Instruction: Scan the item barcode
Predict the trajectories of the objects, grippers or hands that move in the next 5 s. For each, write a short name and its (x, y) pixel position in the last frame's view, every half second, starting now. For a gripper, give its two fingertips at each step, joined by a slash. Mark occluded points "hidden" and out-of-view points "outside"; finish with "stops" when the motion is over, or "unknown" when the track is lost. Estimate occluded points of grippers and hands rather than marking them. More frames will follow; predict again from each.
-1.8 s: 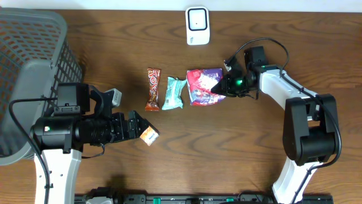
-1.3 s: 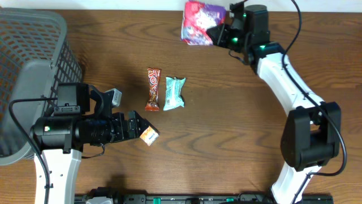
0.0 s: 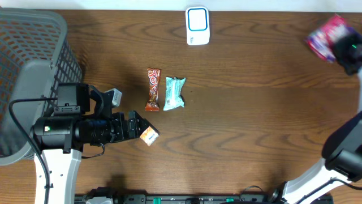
pink and purple packet: (330, 39) (335, 71) (337, 73) stops
right gripper: (331, 47)/(333, 49) (336, 53)/(341, 69) (282, 29)/(287, 39) (201, 60)/(209, 67) (180, 71)/(187, 81) (174, 73)/(179, 88) (171, 74)/(175, 91) (169, 74)/(174, 92) (169, 74)/(174, 92) (173, 69)/(176, 87) (175, 73)/(175, 89)

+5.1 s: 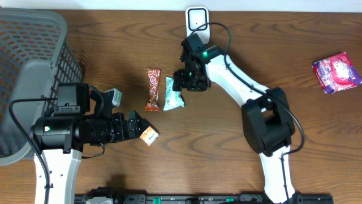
teal packet: (174, 93) (191, 92) (207, 91) (223, 90) (214, 94) (208, 96) (209, 96) (209, 96) (208, 95) (208, 92) (212, 89)
right gripper: (175, 74)/(175, 90) (188, 79)/(186, 93) (201, 84)/(196, 97) (214, 90)/(207, 100) (202, 90)/(197, 101) (197, 83)/(196, 96) (203, 65)/(205, 81) (205, 81)/(212, 90) (206, 91)/(213, 94) (204, 89)/(210, 90) (204, 76)/(210, 83)

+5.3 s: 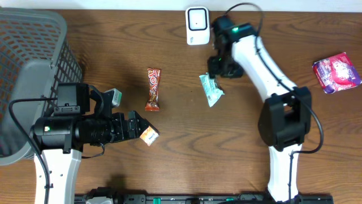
teal packet: (212, 89) (208, 89) (206, 90) (204, 92) (205, 92) hidden hidden hidden hidden (200, 98) (199, 98)
right gripper: (209, 61)/(212, 78) (212, 74)/(216, 82) (204, 86)/(214, 89) (199, 86)/(213, 92) (198, 90)/(207, 93) (202, 91)/(205, 96) (205, 91)/(203, 101) (198, 97)/(195, 109) (185, 89)/(185, 103) (176, 78)/(181, 90) (193, 97)/(199, 97)

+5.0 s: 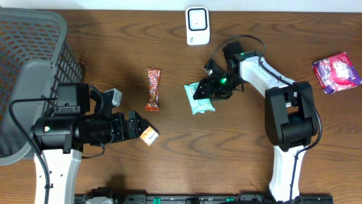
teal packet: (199, 98) (193, 73) (191, 41) (201, 17) (239, 23) (295, 47) (304, 68) (310, 73) stops
right gripper: (193, 97)/(199, 97) (193, 74)/(196, 75) (192, 44)/(195, 46) (201, 21)/(203, 24) (240, 26)/(242, 29) (297, 47)/(300, 49) (307, 67)/(309, 70) (309, 53)/(314, 55) (272, 42)/(280, 45) (223, 49)/(232, 54) (185, 60)/(193, 68)

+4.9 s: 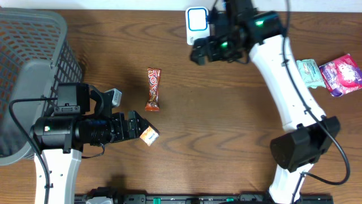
red-brown snack bar: (153, 90) (153, 90) (153, 90) (153, 91) (157, 93) (184, 34) (201, 14) (246, 35) (291, 56) (304, 68) (282, 69)
right gripper: (191, 57)/(200, 63) (161, 73)/(165, 85) (149, 85)/(150, 100) (150, 90)/(152, 103) (153, 91)/(157, 102) (182, 35)/(184, 45) (197, 18)/(198, 27) (243, 31)/(246, 40) (288, 43)/(294, 53) (304, 50)/(317, 61) (249, 59)/(266, 66)

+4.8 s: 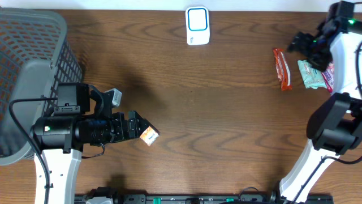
small orange and white packet: (149, 135) (149, 135) (149, 135) (149, 135) (149, 135) (148, 136) (160, 95) hidden hidden hidden hidden
right gripper: (288, 49)/(308, 61) (190, 74)/(202, 74) (167, 94)/(179, 93) (148, 113)/(161, 111) (145, 124)/(156, 126) (142, 129)/(149, 134) (155, 87)/(163, 96) (175, 48)/(183, 58) (190, 34)/(196, 44) (201, 31)/(206, 40) (263, 39)/(271, 45)

